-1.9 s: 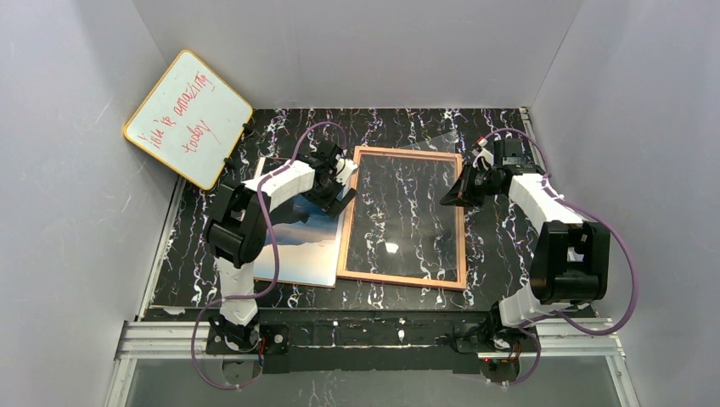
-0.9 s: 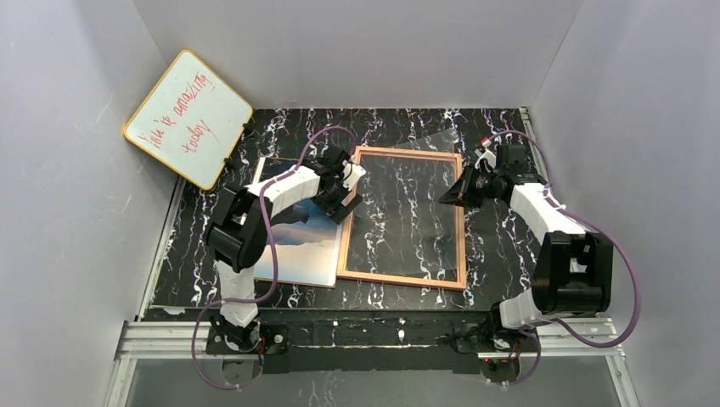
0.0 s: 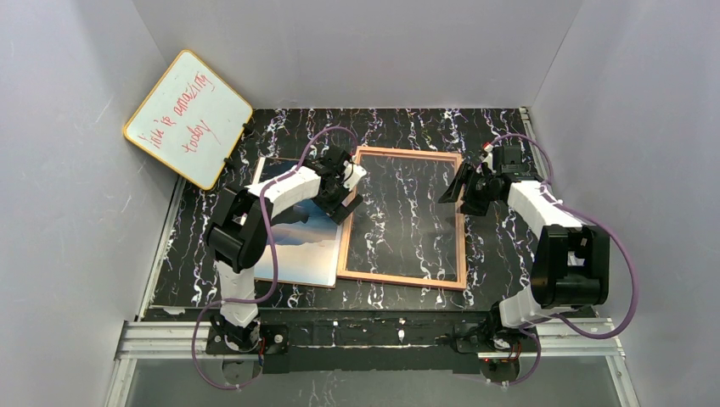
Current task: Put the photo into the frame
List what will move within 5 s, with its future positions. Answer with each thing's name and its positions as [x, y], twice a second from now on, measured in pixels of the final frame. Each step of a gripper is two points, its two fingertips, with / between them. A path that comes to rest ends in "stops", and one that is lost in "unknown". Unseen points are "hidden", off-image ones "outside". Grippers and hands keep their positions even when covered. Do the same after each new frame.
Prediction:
robot's right gripper: [440, 201]/[458, 210] [442, 197]/[464, 207] [443, 200]/[464, 211] [441, 204]/[461, 214] [439, 205]/[458, 215] [436, 205]/[454, 216] [440, 179]/[458, 190] [446, 190]/[464, 200] [445, 198]/[462, 209] stops

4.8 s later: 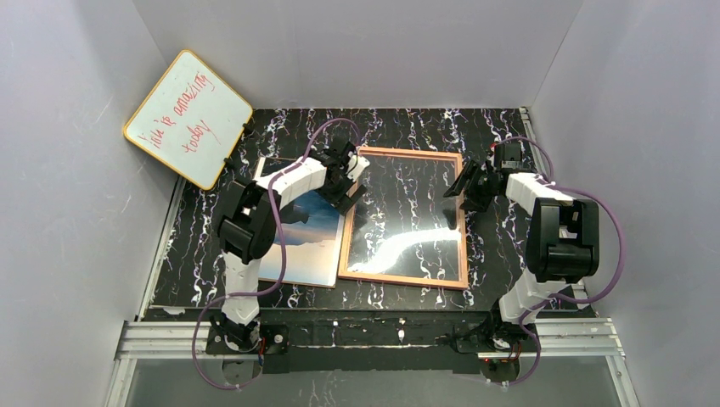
wooden picture frame: [407, 216] [407, 216] [407, 216] [407, 216] [407, 216] [407, 216] [407, 216] [406, 215] [399, 195] stops
clear plastic pane: [407, 216] [407, 216] [407, 216] [407, 216] [407, 216] [407, 216] [407, 216] [406, 215] [399, 195] stops
robot's right gripper: [444, 195]/[459, 206] [438, 196]/[451, 207] [437, 192]/[452, 203] [446, 193]/[464, 205] [440, 201]/[455, 213] [437, 195]/[457, 208] [450, 209]/[474, 224] [444, 203]/[463, 220] [446, 163]/[453, 178] [415, 172]/[417, 189] [411, 156]/[414, 173]

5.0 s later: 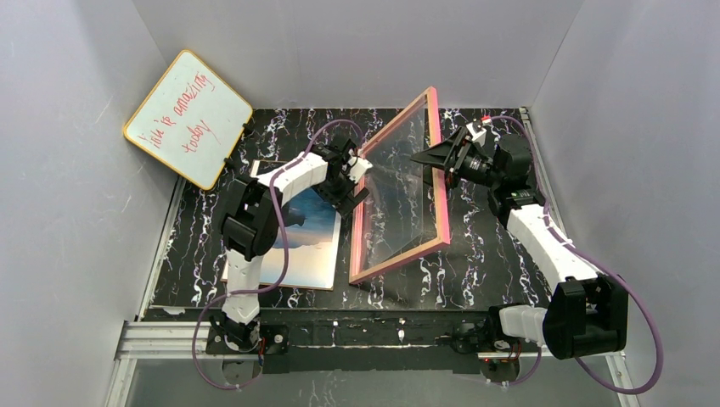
wooden picture frame: [396, 191] [392, 190] [384, 188] [381, 188] [381, 189] [389, 196] [396, 201] [396, 206] [397, 210] stops
clear plastic pane: [395, 191] [390, 189] [382, 187] [377, 185] [369, 183] [352, 178] [342, 164] [341, 141] [332, 122] [335, 137] [365, 169]
robot's left gripper: [325, 198]/[346, 217] [342, 147]/[368, 165] [373, 150]/[398, 167] [378, 148]/[403, 164] [360, 157]/[378, 173] [347, 162]/[351, 165] [337, 151]/[338, 152] [331, 130]/[332, 131] [323, 119]/[325, 120] [322, 134]/[323, 135] [340, 159]/[341, 160]
robot's right gripper: [411, 156]/[414, 172] [401, 153]/[404, 170] [382, 147]/[386, 163] [375, 148]/[380, 162] [376, 146]/[382, 160] [394, 155]/[402, 168] [409, 181]/[421, 191] [430, 209]/[438, 212] [449, 224]/[455, 225] [442, 224]/[469, 228] [425, 170]/[450, 185]

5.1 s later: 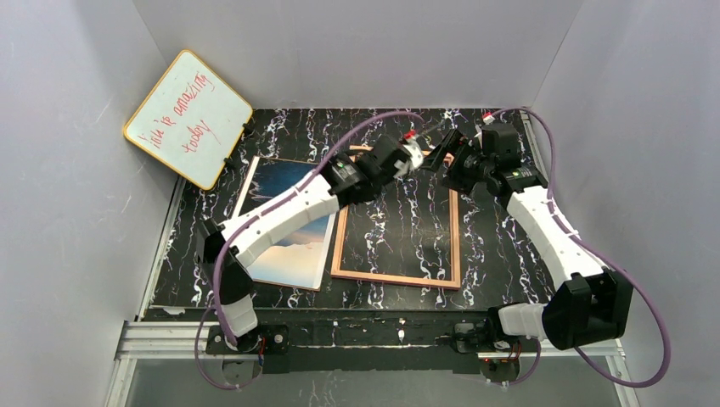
clear plastic pane: [377, 180] [385, 208] [377, 216] [358, 219] [358, 219] [360, 219] [364, 217] [375, 214] [389, 205] [390, 216] [397, 212]
robot's left gripper: [357, 169]/[357, 171] [376, 206]/[377, 209] [378, 228]/[389, 244] [375, 222]/[396, 248] [275, 162]/[300, 176] [268, 176]/[289, 191] [272, 181]/[292, 197] [276, 190]/[295, 206] [279, 189]/[298, 206] [286, 190]/[306, 207] [288, 190]/[307, 208]
robot's right gripper: [418, 165]/[439, 181] [420, 189]/[435, 211] [421, 200]/[432, 222] [426, 221]/[438, 242] [401, 233]/[415, 251] [379, 236]/[391, 250] [378, 235]/[382, 241] [383, 221]/[383, 221] [414, 205]/[414, 205] [426, 214]/[426, 214] [435, 210]/[435, 210]

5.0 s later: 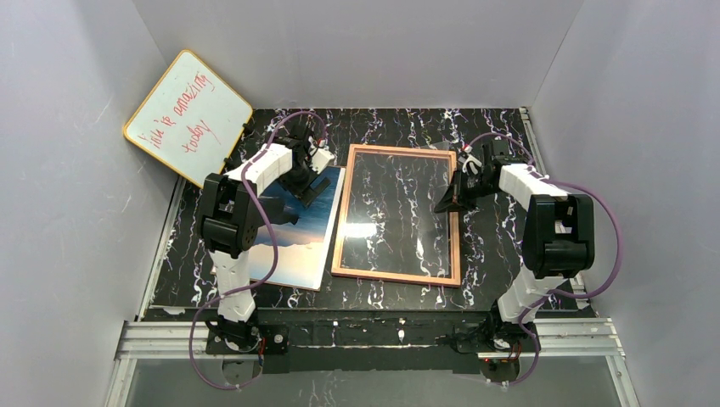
robot's left gripper: [288, 190]/[307, 208] [292, 191]/[311, 208] [298, 191]/[317, 209] [302, 195]/[321, 213] [306, 194]/[324, 213] [306, 194]/[324, 213] [305, 194]/[323, 213] [305, 194]/[323, 213] [320, 195]/[337, 215] [324, 176]/[343, 195] [217, 186]/[243, 199]
robot's right gripper: [436, 210]/[436, 210] [439, 209]/[439, 209] [437, 205]/[437, 205] [434, 199]/[434, 199] [430, 198]/[442, 204] [425, 202]/[446, 209] [425, 203]/[452, 207] [424, 197]/[450, 202] [430, 173]/[453, 182] [404, 182]/[427, 192] [308, 207]/[333, 209]

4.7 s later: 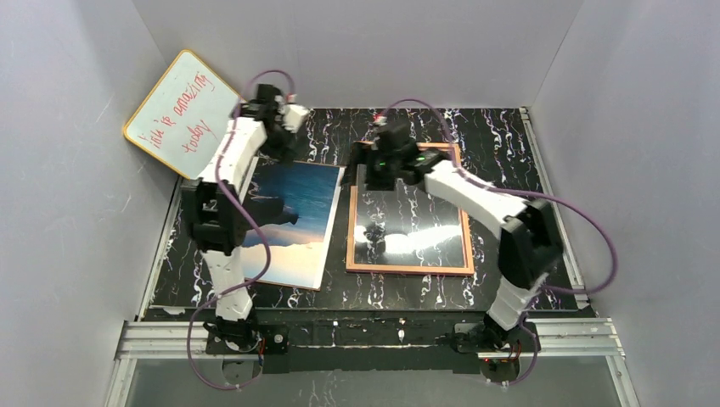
blue landscape photo: [282, 223] [282, 223] [282, 223] [281, 223] [278, 222] [272, 220] [277, 209] [347, 144] [417, 79] [422, 145] [418, 204]
robot's left gripper: [264, 153]/[289, 169] [223, 201]/[247, 215] [226, 202]/[249, 217] [227, 201]/[249, 217] [231, 200]/[253, 217] [231, 200]/[253, 217] [233, 200]/[254, 217] [227, 178]/[253, 195] [215, 152]/[246, 167] [221, 167]/[251, 181] [221, 166]/[251, 180]
robot's right gripper: [342, 184]/[367, 188] [320, 211]/[345, 214] [317, 203]/[338, 206] [319, 205]/[336, 206] [307, 211]/[323, 210] [293, 199]/[307, 205] [290, 198]/[298, 204] [302, 197]/[302, 197] [415, 73]/[415, 73] [405, 141]/[405, 141] [395, 171]/[395, 171]

